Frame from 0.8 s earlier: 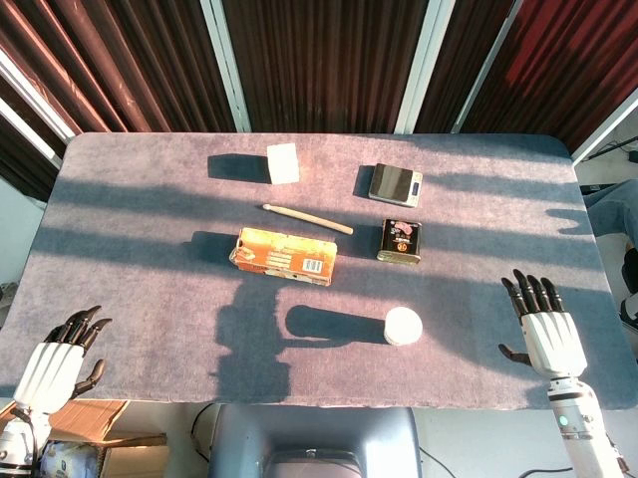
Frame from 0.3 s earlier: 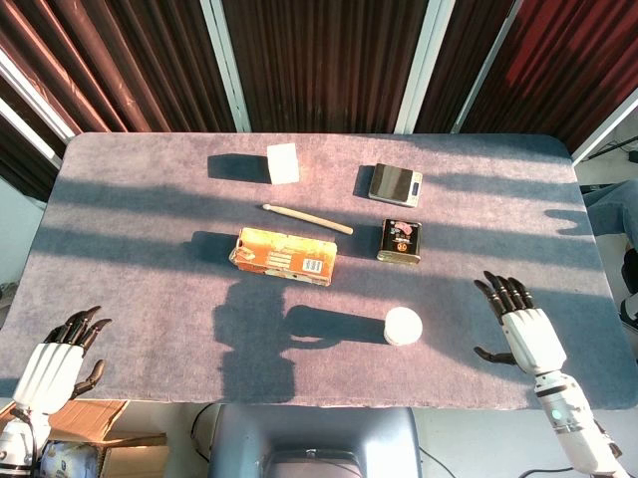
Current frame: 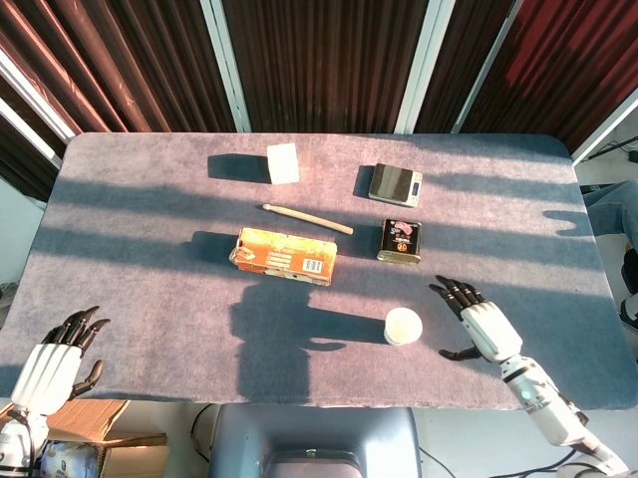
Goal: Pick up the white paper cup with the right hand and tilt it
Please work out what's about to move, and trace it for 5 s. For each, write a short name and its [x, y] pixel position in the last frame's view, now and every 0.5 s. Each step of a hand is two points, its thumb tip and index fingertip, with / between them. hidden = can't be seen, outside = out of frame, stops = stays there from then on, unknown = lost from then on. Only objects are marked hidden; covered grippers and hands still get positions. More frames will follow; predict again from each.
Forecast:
white paper cup: [402, 327] [403, 327] [410, 324] [427, 316] [436, 316] [427, 316] [427, 316] [428, 316] [431, 307] [439, 295] [428, 299]
right robot hand: [439, 352]/[430, 286] [417, 348]/[410, 301] [409, 341]/[402, 306] [422, 331]/[412, 298] [429, 329]/[416, 298] [435, 328]/[402, 281] [441, 331]/[418, 291] [444, 327]/[428, 291] [445, 316]/[427, 286] [456, 295]/[434, 273] [457, 288]/[431, 263]

